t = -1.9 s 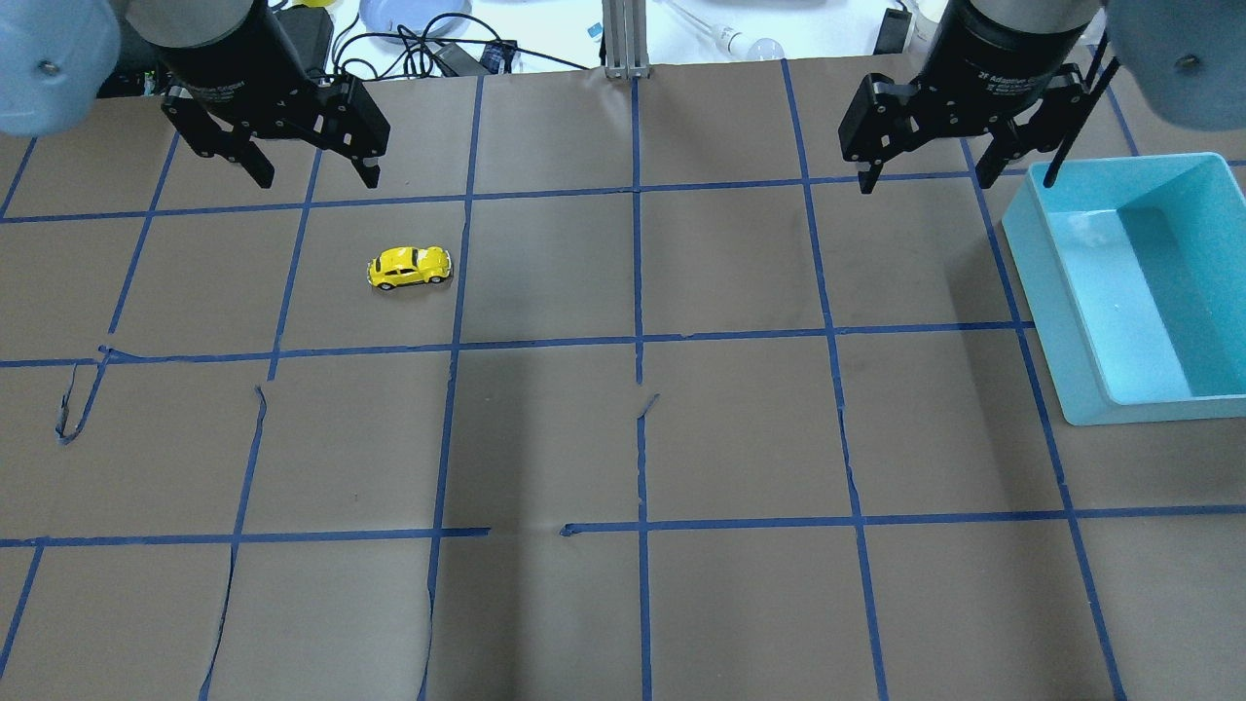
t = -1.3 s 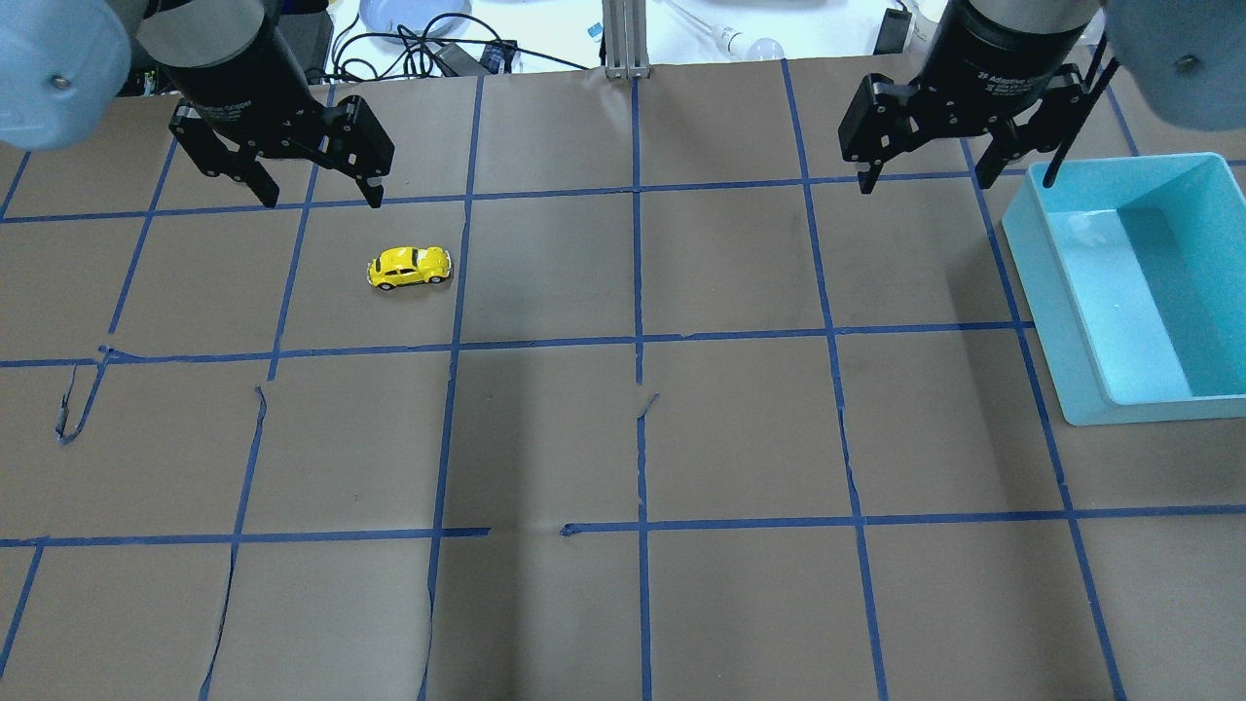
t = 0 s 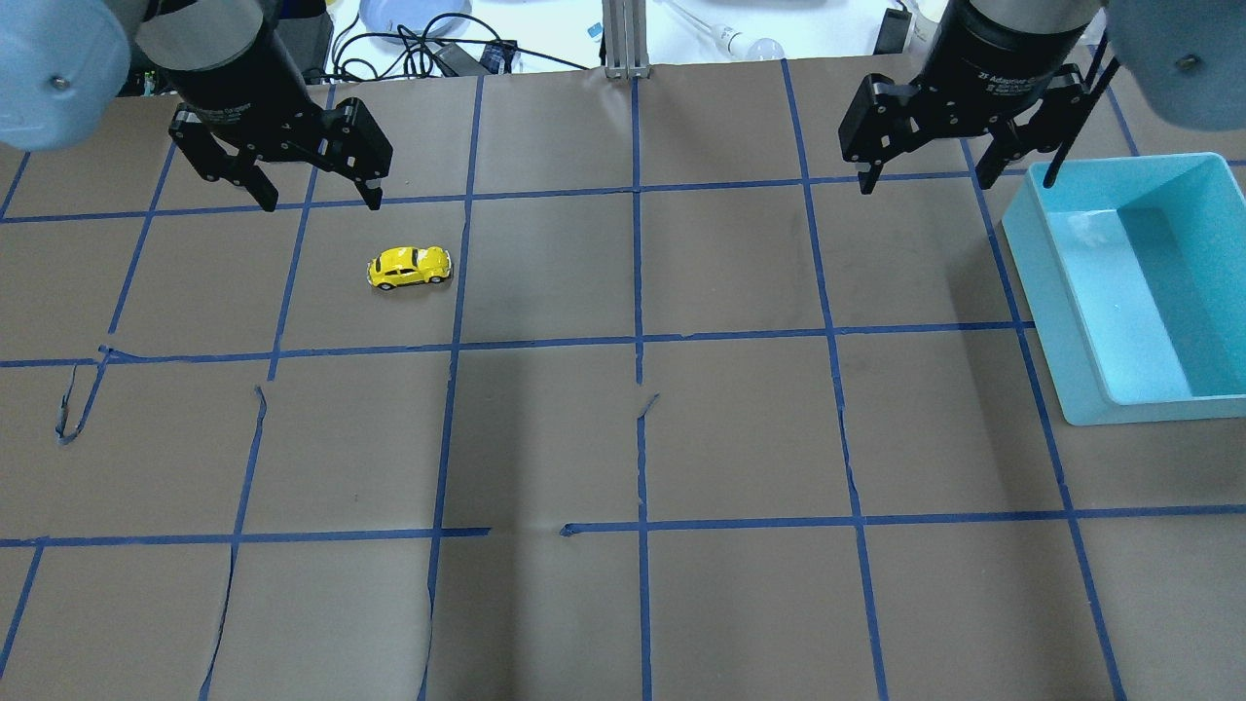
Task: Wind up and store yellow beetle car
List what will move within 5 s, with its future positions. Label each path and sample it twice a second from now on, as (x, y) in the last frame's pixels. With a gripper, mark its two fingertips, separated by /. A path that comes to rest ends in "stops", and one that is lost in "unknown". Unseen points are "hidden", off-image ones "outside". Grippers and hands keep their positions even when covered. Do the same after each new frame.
robot's left gripper: (279, 206)/(374, 202) (275, 206)/(370, 202) (275, 206)/(368, 203) (273, 208)/(367, 204) (274, 208)/(368, 205) (275, 210)/(369, 207) (274, 210)/(368, 207) (274, 210)/(368, 207) (281, 212)/(374, 198) (327, 218)/(400, 176) (349, 245)/(390, 184)

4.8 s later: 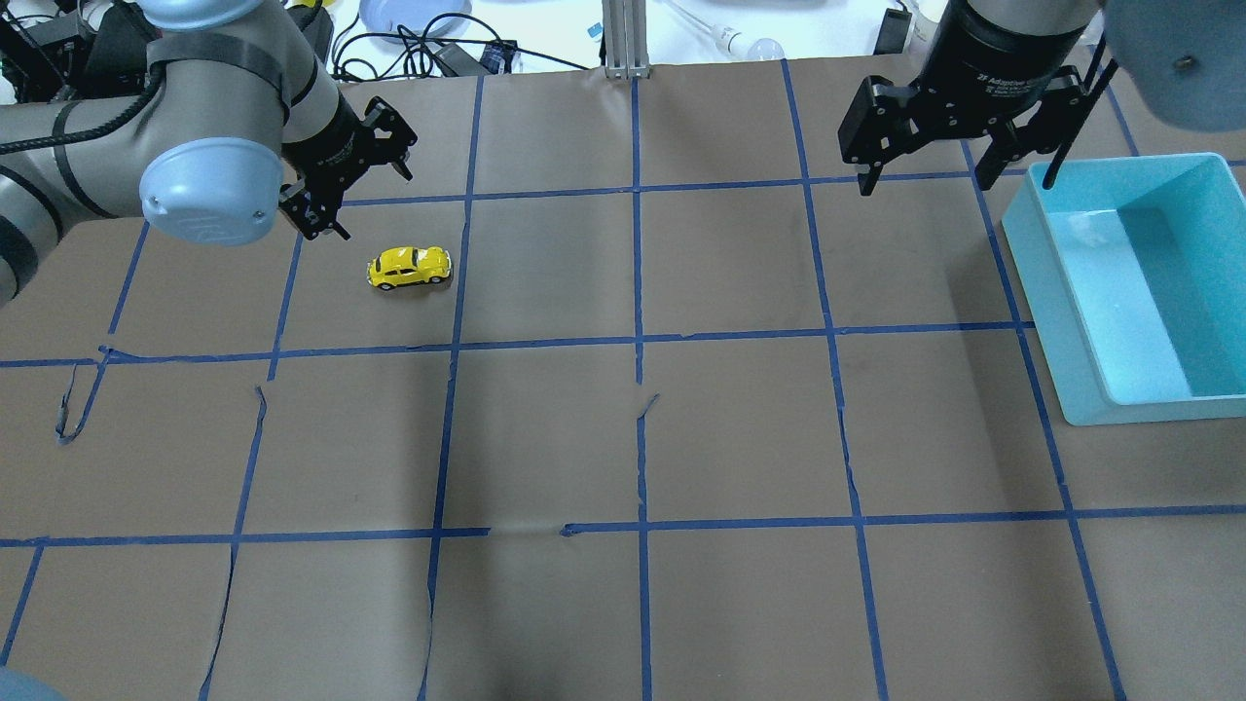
robot's left gripper: (346, 231)/(402, 177) (361, 261)/(389, 199) (386, 274)/(401, 216) (398, 269)/(408, 215) (397, 286)/(405, 235) (401, 294)/(407, 245) (407, 283)/(410, 258) stops

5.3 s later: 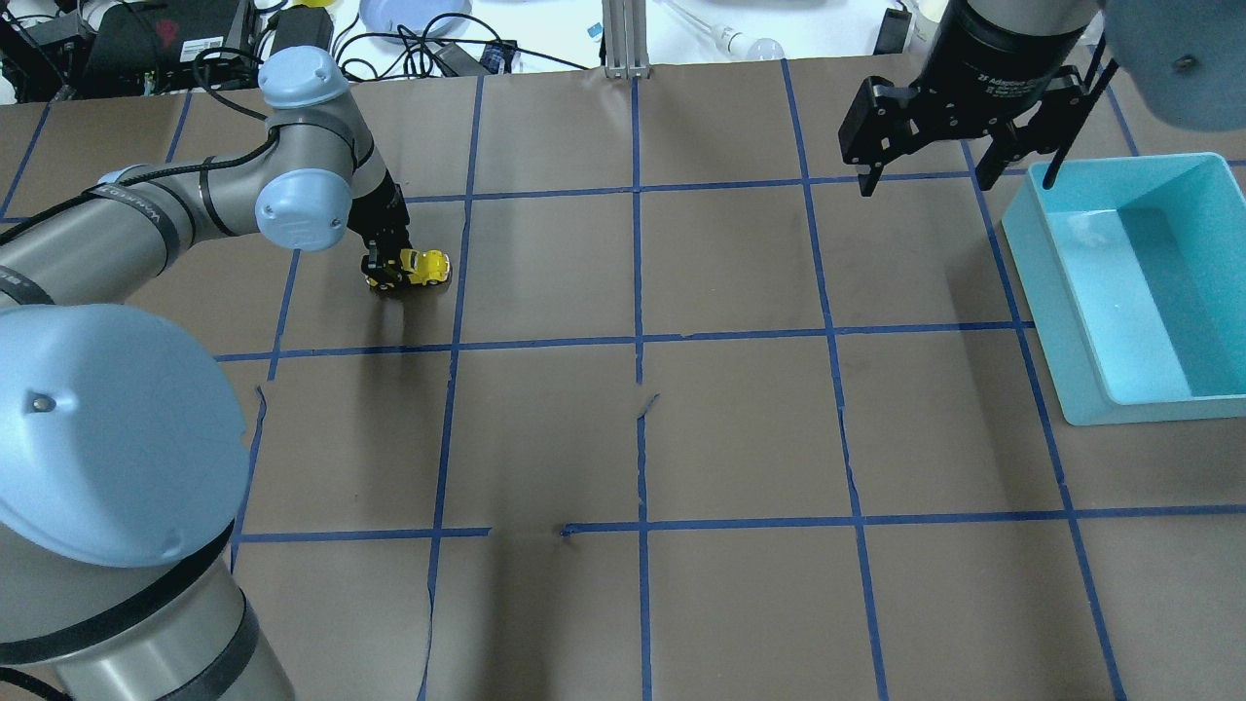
yellow beetle toy car: (407, 271) (405, 271) (395, 271) (386, 273) (374, 275) (361, 275) (364, 275) (384, 273) (448, 269) (558, 261) (640, 256)
robot's left gripper: (406, 285)/(410, 261) (406, 286)/(409, 262) (393, 287)/(396, 263) (384, 288)/(389, 264) (372, 290)/(377, 266) (357, 292)/(362, 268) (353, 290)/(359, 260) (341, 284)/(353, 232) (320, 271)/(339, 216) (264, 236)/(319, 186) (189, 187)/(280, 154)

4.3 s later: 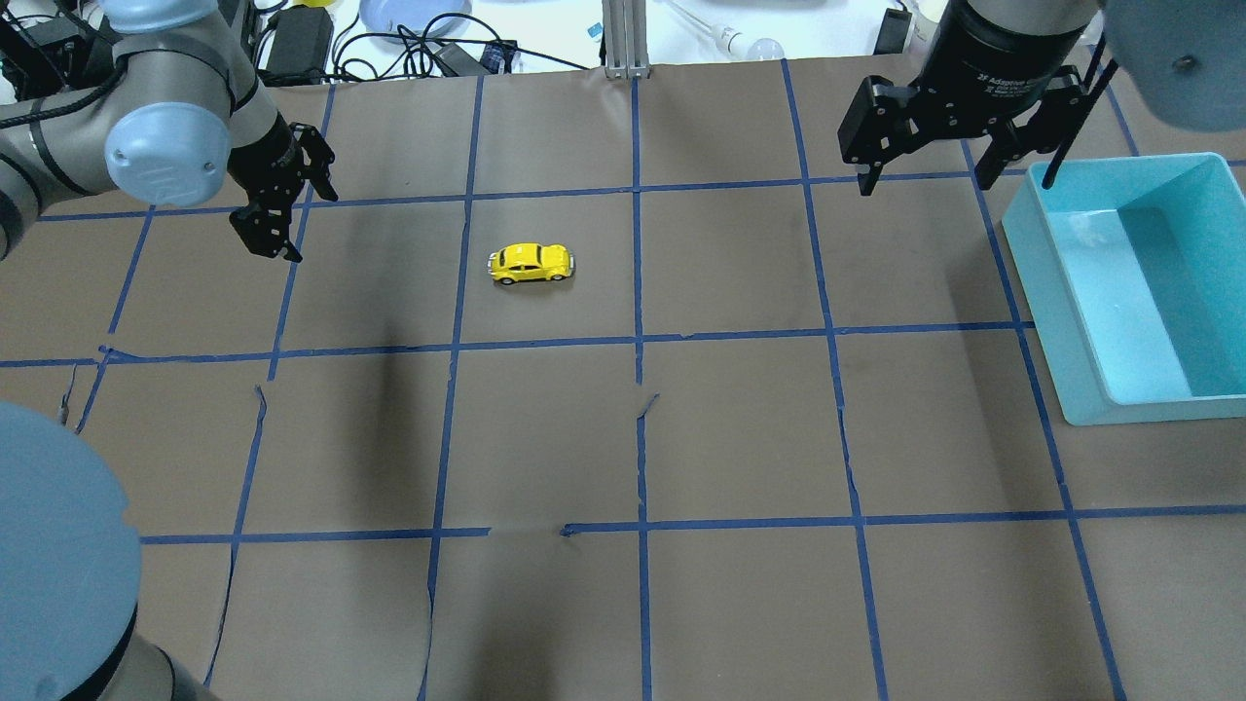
yellow beetle toy car: (530, 263) (612, 258) (694, 252) (744, 249) (744, 249) (744, 249) (744, 249) (744, 249) (765, 242) (867, 205) (968, 167)
robot's left gripper: (292, 254)/(328, 199) (202, 202)/(286, 165) (252, 185)/(345, 156) (291, 195)/(385, 183) (290, 219)/(385, 211) (289, 237)/(384, 229) (291, 240)/(385, 233) (290, 234)/(384, 231) (295, 239)/(388, 237) (295, 248)/(388, 246) (285, 243)/(380, 243)
robot's right gripper: (868, 186)/(977, 181) (869, 186)/(977, 181) (869, 186)/(977, 181) (856, 182)/(956, 175) (809, 157)/(884, 136) (752, 202)/(792, 156) (747, 239)/(748, 182) (741, 255)/(727, 200) (745, 265)/(734, 227) (762, 225)/(756, 197) (919, 164)/(914, 133)

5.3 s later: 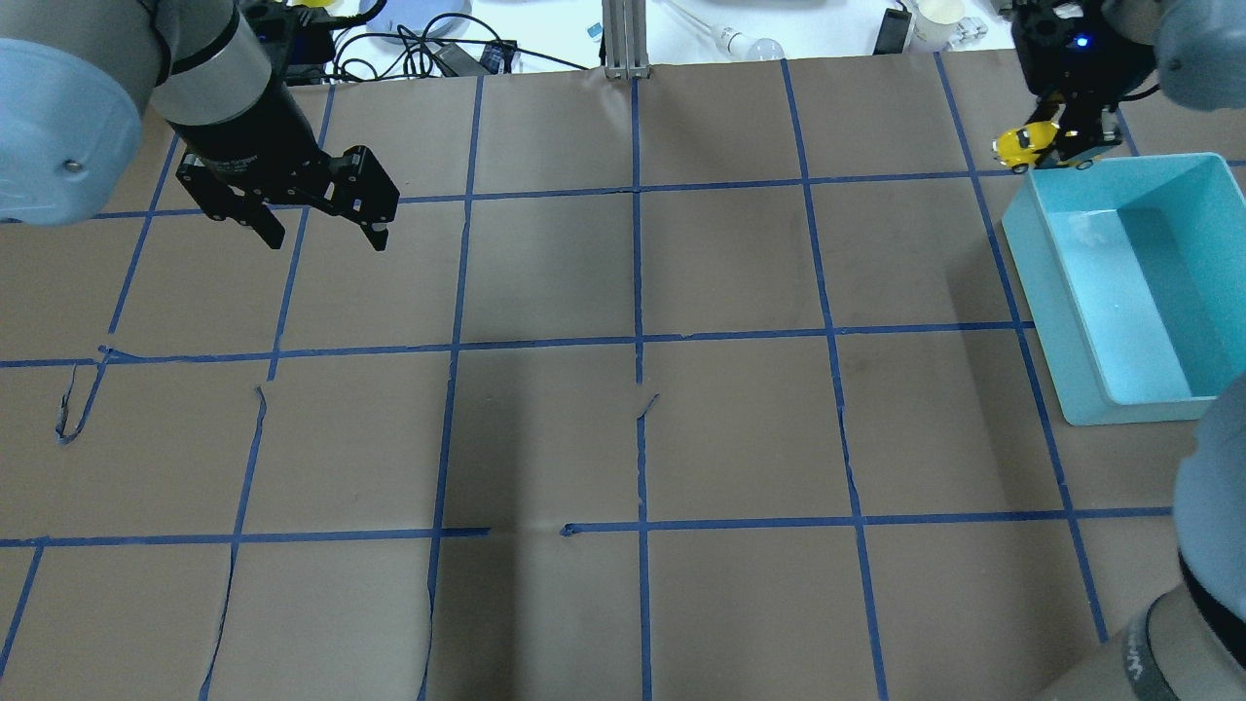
yellow beetle toy car: (1038, 142) (1073, 199) (1108, 257) (1112, 281) stops
robot's right gripper: (1054, 161)/(1045, 129) (1156, 240)/(1140, 209) (1137, 285)/(1120, 256) (1129, 285)/(1112, 254) (1152, 280)/(1119, 217) (1212, 222)/(1177, 149) (1192, 163)/(1171, 85) (1086, 142)/(1115, 71) (947, 138)/(1012, 81) (882, 145)/(972, 105) (865, 143)/(971, 131)

